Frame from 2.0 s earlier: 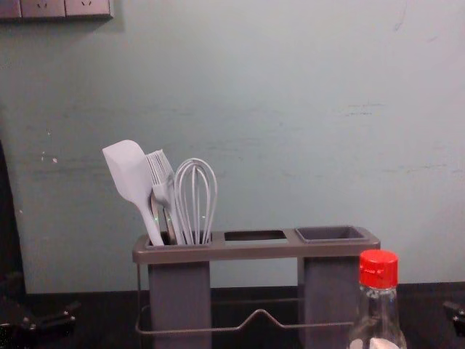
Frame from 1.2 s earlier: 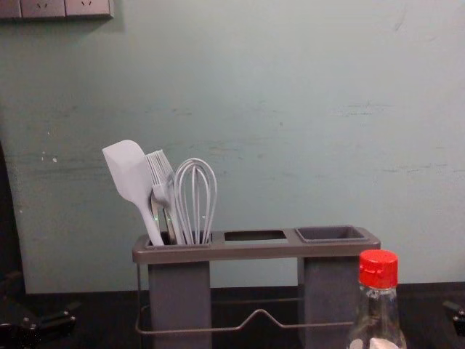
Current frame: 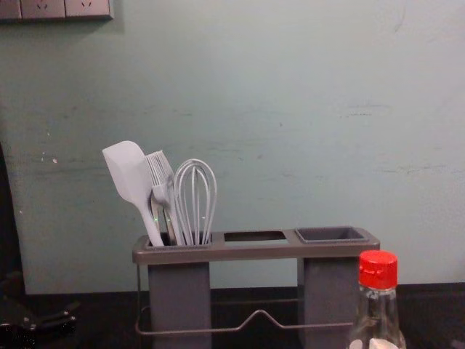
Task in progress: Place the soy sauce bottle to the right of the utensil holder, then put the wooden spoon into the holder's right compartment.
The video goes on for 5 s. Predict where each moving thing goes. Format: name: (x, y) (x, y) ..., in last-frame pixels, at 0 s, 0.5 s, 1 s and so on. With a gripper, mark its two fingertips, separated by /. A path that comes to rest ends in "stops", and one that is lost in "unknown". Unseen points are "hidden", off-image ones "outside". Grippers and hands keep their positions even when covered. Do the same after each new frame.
soy sauce bottle with red cap: (378, 308) (378, 308) (378, 308) (378, 308) (392, 304) (431, 298) (454, 296) (439, 293) (421, 292) (413, 293) (413, 293)
robot's right gripper: outside (372, 326)/(426, 287) (335, 293)/(390, 263) (340, 276)/(375, 260) (353, 264)/(375, 253) (408, 255)/(428, 245) (441, 245)/(459, 237) (411, 239)/(428, 232) (396, 237)/(414, 230) (390, 239)/(407, 232) (395, 224)/(432, 211)

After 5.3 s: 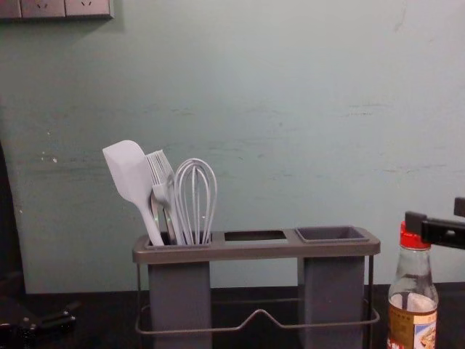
robot's right gripper: (409, 224)/(456, 207) (419, 330)/(460, 294) outside outside outside outside outside outside outside outside outside

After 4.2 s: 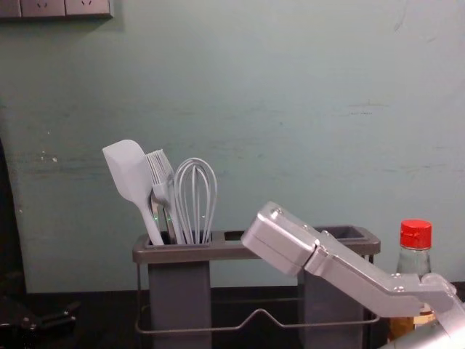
wooden spoon: hidden hidden hidden hidden hidden hidden (355, 216) (344, 159) (333, 131) (313, 125) (306, 139)
robot's right gripper: outside outside outside outside outside (253, 287)/(282, 251) (280, 166)/(317, 152) (286, 105)/(330, 96) (283, 74)/(327, 70) (267, 68)/(312, 66) (262, 87)/(307, 83)

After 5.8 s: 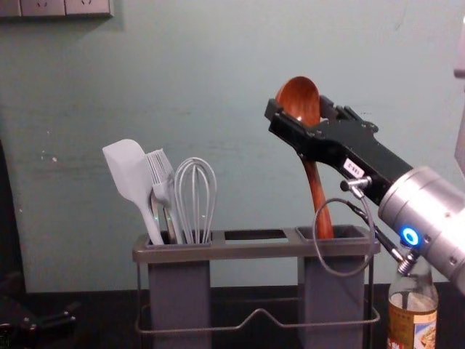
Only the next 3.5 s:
wooden spoon: (310, 161) (320, 194) (315, 233) stops
robot's right gripper: (271, 108)/(316, 103) (281, 142)/(326, 136) (282, 142)/(337, 134) (308, 139)/(368, 128) (366, 230)/(427, 208) (450, 335)/outside outside (445, 293)/outside

